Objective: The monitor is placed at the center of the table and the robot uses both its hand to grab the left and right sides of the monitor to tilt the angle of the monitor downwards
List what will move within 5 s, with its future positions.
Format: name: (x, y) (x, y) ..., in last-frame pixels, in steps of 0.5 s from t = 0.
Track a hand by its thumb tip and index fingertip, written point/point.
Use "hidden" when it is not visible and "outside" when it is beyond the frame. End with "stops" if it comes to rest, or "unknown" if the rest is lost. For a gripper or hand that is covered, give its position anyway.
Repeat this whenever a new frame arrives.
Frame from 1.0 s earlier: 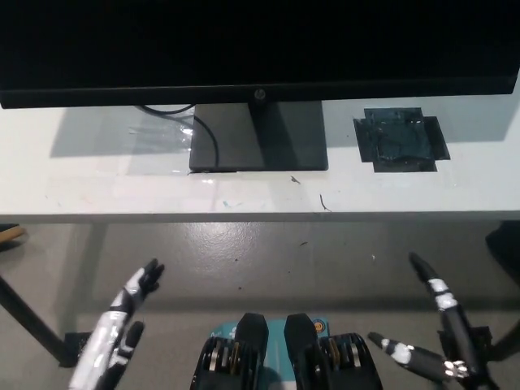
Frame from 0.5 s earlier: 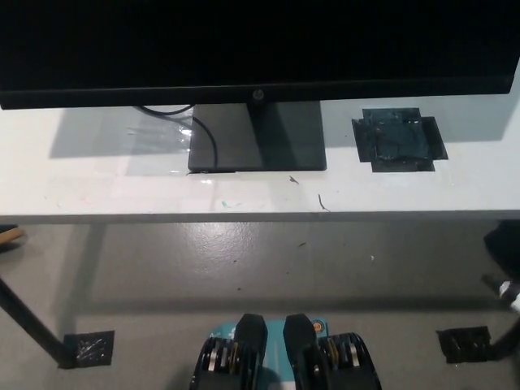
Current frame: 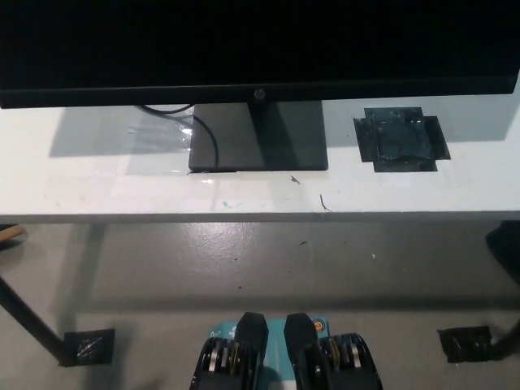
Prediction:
left robot hand: outside outside outside outside outside outside outside (20, 22)/(0, 1) (17, 38)/(0, 4) (4, 70)/(0, 24) outside
right robot hand: outside outside (500, 41)/(518, 5) (482, 37)/(518, 0) (486, 38)/(518, 0) (492, 40)/(518, 2) (487, 45)/(518, 6) (470, 56)/(518, 13) (462, 58)/(516, 16) (459, 68)/(511, 23) (467, 65)/(513, 22)

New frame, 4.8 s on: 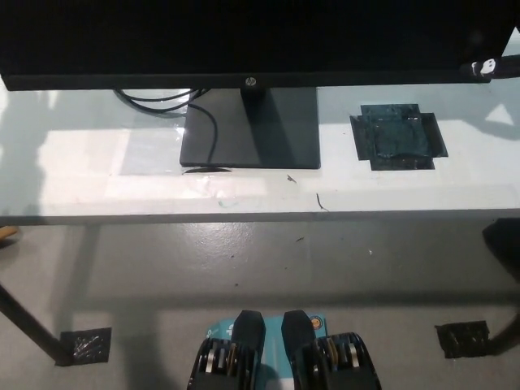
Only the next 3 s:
left robot hand: outside outside outside (55, 149)/(15, 124) (43, 186)/(9, 154) (48, 250)/(25, 203) (176, 323)/(184, 257)
right robot hand: (461, 70)/(510, 24) (474, 58)/(517, 19) (481, 53)/(518, 14) (468, 116)/(510, 58) outside (510, 253)/(518, 195) (350, 335)/(403, 249)

